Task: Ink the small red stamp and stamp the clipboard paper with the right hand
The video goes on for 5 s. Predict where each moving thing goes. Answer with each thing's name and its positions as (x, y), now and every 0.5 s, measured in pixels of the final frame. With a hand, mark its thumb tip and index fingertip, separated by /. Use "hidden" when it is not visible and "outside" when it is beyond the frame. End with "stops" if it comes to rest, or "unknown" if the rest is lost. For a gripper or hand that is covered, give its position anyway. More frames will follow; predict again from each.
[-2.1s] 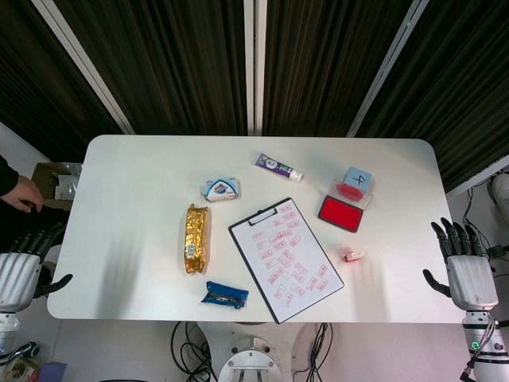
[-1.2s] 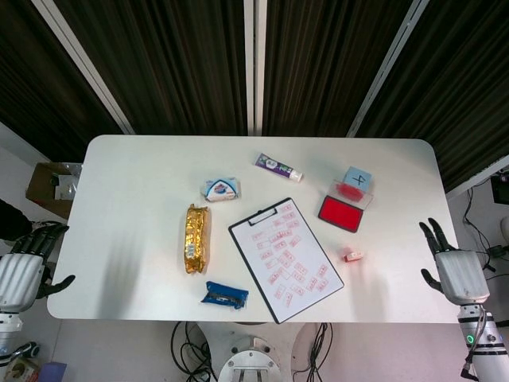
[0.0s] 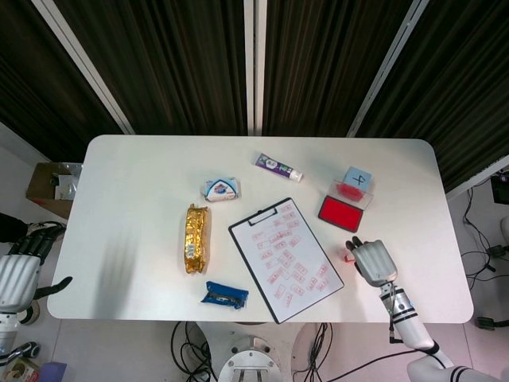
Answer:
small red and white stamp: (354, 256) (354, 256) (354, 254) (358, 235) (358, 216) hidden hidden hidden hidden (348, 208) (341, 205)
right robot hand: (355, 261)/(348, 244) (354, 260)/(348, 245) (353, 258)/(348, 245) (356, 241)/(353, 227) (356, 222)/(352, 208) (352, 216)/(347, 202) (349, 214)/(344, 201) (348, 215)/(344, 201) (348, 215)/(343, 201) (347, 214)/(341, 200) (340, 211)/(334, 197)
human hand: outside outside outside (21, 163)/(26, 164) (23, 185)/(29, 185) outside outside (2, 166)/(7, 165) (31, 201)/(36, 200) (14, 236)/(23, 232) (13, 214)/(18, 213)

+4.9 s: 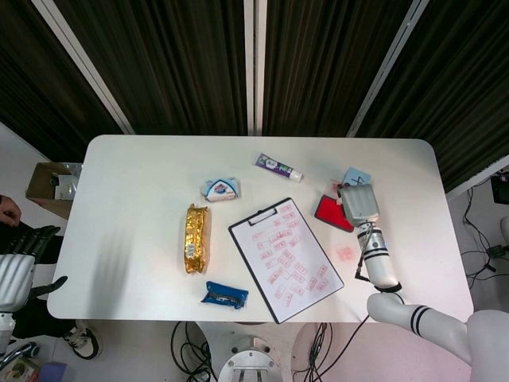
small red and white stamp: (345, 200) (324, 224) (309, 228) (303, 229) (301, 228) (301, 228) (301, 228) (301, 228) (301, 228) (300, 228) (320, 219)
left robot hand: (67, 278)/(60, 228) (66, 279)/(59, 229) (65, 280)/(58, 230) (61, 280)/(54, 231) (59, 280)/(51, 231) (58, 280)/(50, 231) (57, 280)/(49, 230) (55, 280)/(47, 230) (55, 281)/(47, 231) (56, 280)/(49, 230) (62, 279)/(55, 230)
right robot hand: (344, 206)/(339, 192) (324, 229)/(317, 216) (308, 233)/(300, 220) (301, 233)/(293, 219) (300, 232)/(291, 218) (299, 233)/(290, 218) (299, 233)/(290, 218) (299, 233)/(290, 218) (299, 233)/(290, 218) (299, 232)/(289, 218) (320, 225)/(313, 211)
human hand: (13, 224)/(18, 224) (16, 173)/(21, 173) (20, 209)/(25, 208) (11, 236)/(18, 234) (15, 211)/(21, 211) (18, 193)/(23, 194) (16, 215)/(21, 213) (16, 212)/(21, 213) (17, 189)/(23, 190) (13, 218)/(18, 216) (6, 224)/(11, 224)

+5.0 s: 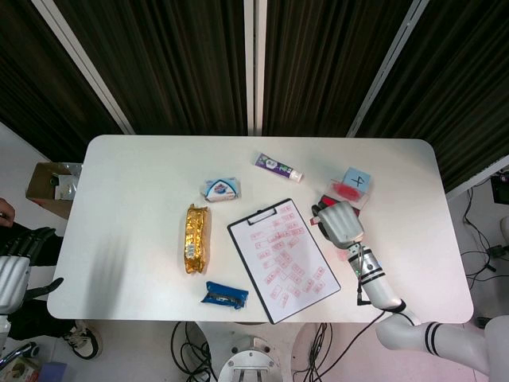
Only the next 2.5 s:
small red and white stamp: (320, 219) (352, 245) (348, 251) stops
right robot hand: (320, 225)/(313, 211) (350, 251)/(344, 237) (347, 255)/(341, 241) (347, 256)/(340, 240) (350, 258)/(338, 232) (390, 256)/(384, 218)
human hand: (6, 224)/(11, 224) (8, 187)/(14, 189) (14, 191)/(20, 191) (12, 231)/(18, 229) (16, 209)/(22, 208) (19, 177)/(25, 177)

